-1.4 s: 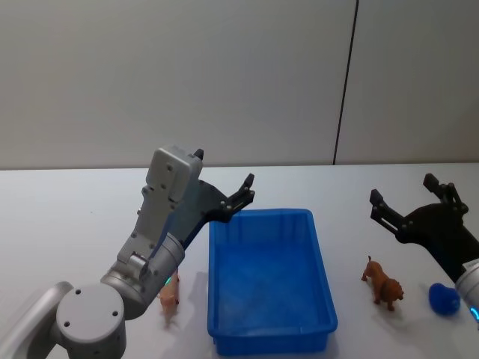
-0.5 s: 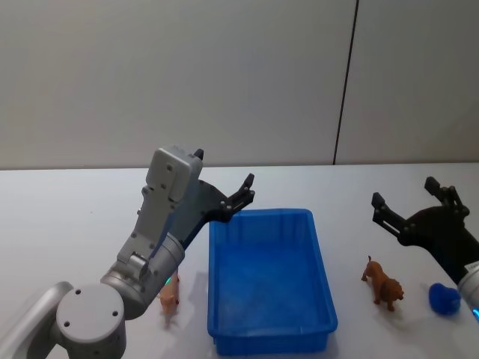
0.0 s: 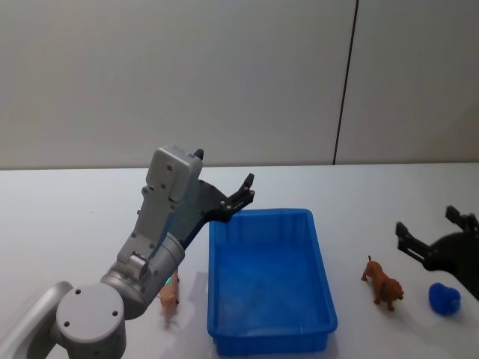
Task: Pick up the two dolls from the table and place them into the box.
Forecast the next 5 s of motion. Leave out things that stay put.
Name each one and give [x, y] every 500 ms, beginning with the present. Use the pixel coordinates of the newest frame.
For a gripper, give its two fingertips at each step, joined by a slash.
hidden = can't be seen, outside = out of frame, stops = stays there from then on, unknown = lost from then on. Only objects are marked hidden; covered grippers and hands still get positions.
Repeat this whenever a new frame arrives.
small blue toy: [445, 299] [445, 299] [445, 299] [445, 298] [449, 288] [433, 263] [381, 250] [329, 238] [266, 308] [254, 328] [254, 328]
robot's right gripper: [401, 231]/[447, 215] [427, 261]/[471, 244] [435, 291]/[476, 273] [434, 307]/[468, 293] [439, 298]/[460, 291] [427, 263]/[443, 256] [384, 241]/[395, 233] [319, 250]/[327, 242] [266, 270]/[283, 248] [266, 267]/[296, 230] [310, 263]/[344, 232]

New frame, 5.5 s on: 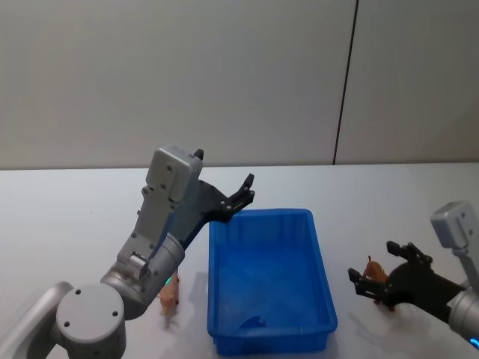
brown toy lion: [383, 283] [383, 283] [384, 283] [379, 271] [352, 240] [297, 231] [279, 295] [275, 294] stops
robot's left gripper: [201, 151]/[249, 175] [201, 151]/[249, 175] [201, 151]/[249, 175] [201, 151]/[249, 175] [201, 151]/[249, 175] [201, 151]/[249, 175] [201, 151]/[249, 175] [201, 151]/[249, 175] [199, 156]/[247, 180] [173, 189]/[222, 210] [148, 235]/[196, 252]
robot's right gripper: [352, 276]/[388, 249] [367, 294]/[402, 269] [378, 296]/[403, 279] [381, 283]/[396, 273] [355, 247]/[370, 236] [295, 235]/[312, 218] [271, 245]/[302, 213] [314, 241]/[348, 210] [348, 247]/[383, 219] [359, 249]/[394, 221] [362, 250]/[397, 222]

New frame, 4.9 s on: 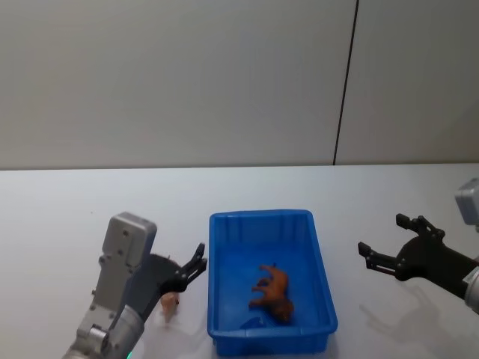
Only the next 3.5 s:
pink toy pig: [169, 286] [169, 286] [169, 286] [169, 286] [169, 278] [180, 248] [202, 220] [243, 262]
robot's left gripper: [151, 227]/[200, 244] [143, 257]/[189, 272] [143, 273]/[188, 287] [149, 278]/[184, 289] [159, 281]/[175, 287] [160, 250]/[177, 257] [196, 201]/[214, 210] [226, 173]/[260, 193]

